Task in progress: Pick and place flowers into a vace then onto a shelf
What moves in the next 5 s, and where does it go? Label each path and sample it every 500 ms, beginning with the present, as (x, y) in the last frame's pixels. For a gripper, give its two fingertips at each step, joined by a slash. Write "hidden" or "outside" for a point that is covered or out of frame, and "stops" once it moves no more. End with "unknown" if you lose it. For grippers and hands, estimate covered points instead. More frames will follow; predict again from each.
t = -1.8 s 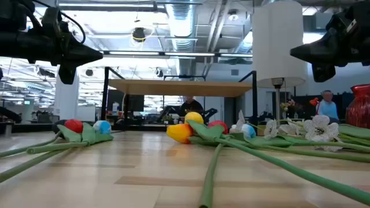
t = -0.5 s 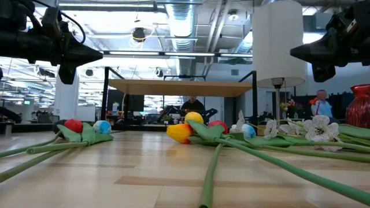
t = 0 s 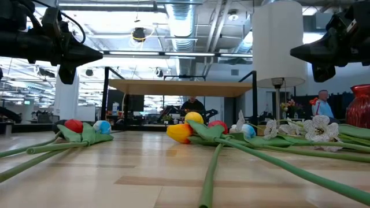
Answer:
red glass vase: (364, 111) (364, 111) (364, 111) (364, 111) (364, 111) (364, 111) (364, 111) (364, 111) (364, 111) (361, 111) (356, 112)
robot's left gripper: (102, 57)/(102, 57) (102, 39)/(102, 39) (91, 1)/(91, 1) outside outside outside stops
robot's right gripper: (290, 54)/(290, 54) (295, 15)/(295, 15) outside outside (327, 29)/(327, 29) (369, 51)/(369, 51) outside (366, 75)/outside (369, 86)/outside (368, 89)/outside (362, 84)/outside

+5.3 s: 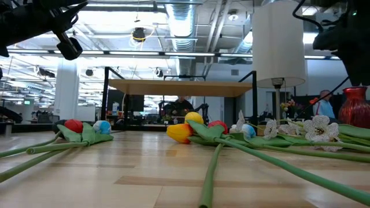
red glass vase: (356, 112) (352, 112) (349, 112) (311, 69) (244, 34) (190, 33) (160, 48) (160, 51) (162, 51) (160, 57) (163, 61)
robot's left gripper: (88, 2)/(88, 2) (88, 3)/(88, 3) (88, 4)/(88, 4) (89, 4)/(89, 4) (90, 5)/(90, 5) (90, 5)/(90, 5) (91, 7)/(91, 7) stops
robot's right gripper: (358, 85)/(368, 85) (356, 99)/(366, 99) (353, 99)/(354, 99) (321, 54)/(322, 55) (251, 17)/(251, 17) (198, 19)/(199, 20) (170, 37)/(171, 38) (172, 41)/(173, 41) (174, 40)/(174, 41) (171, 46)/(171, 46) (169, 47)/(170, 48)

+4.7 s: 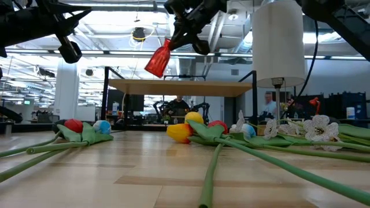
red glass vase: (158, 60) (166, 62) (170, 64) stops
robot's left gripper: (92, 9)/(92, 9) (92, 9)/(92, 9) (93, 9)/(93, 9) (98, 6)/(97, 3) (129, 27)/(132, 19) (154, 44)/(159, 36) (163, 51)/(168, 45) (168, 51)/(174, 45) (168, 52)/(174, 46) (170, 56)/(176, 51) (170, 56)/(174, 53)
robot's right gripper: (170, 47)/(171, 48) (169, 46)/(171, 49) (168, 45)/(170, 48) (191, 17)/(193, 20) outside outside outside stops

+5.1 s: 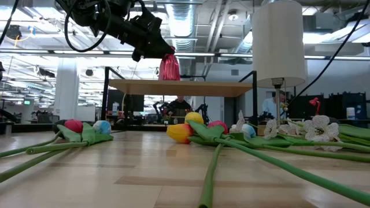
red glass vase: (169, 65) (167, 61) (154, 57) (145, 60) (141, 65) (143, 66) stops
robot's left gripper: (170, 56)/(173, 53) (168, 49)/(171, 46) (155, 45)/(156, 42) (148, 50)/(148, 47) (146, 56)/(145, 53) (146, 58)/(145, 55) (148, 58)/(148, 55) (148, 58)/(149, 55) stops

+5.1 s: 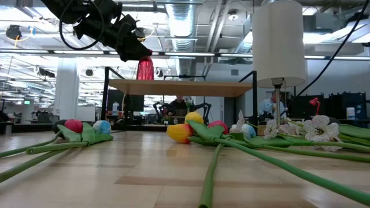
robot's left gripper: (150, 59)/(151, 54) (147, 56)/(149, 50) (128, 48)/(130, 41) outside outside outside outside outside outside outside outside

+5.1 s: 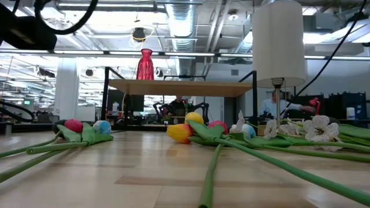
yellow glass vase: hidden (10, 14) (170, 0) (186, 1) (178, 2) (179, 2) (186, 1) (195, 0) (196, 0) stops
robot's right gripper: outside outside outside outside outside outside outside/(185, 23) outside/(181, 21) outside/(178, 13) outside/(177, 10) outside/(182, 4)

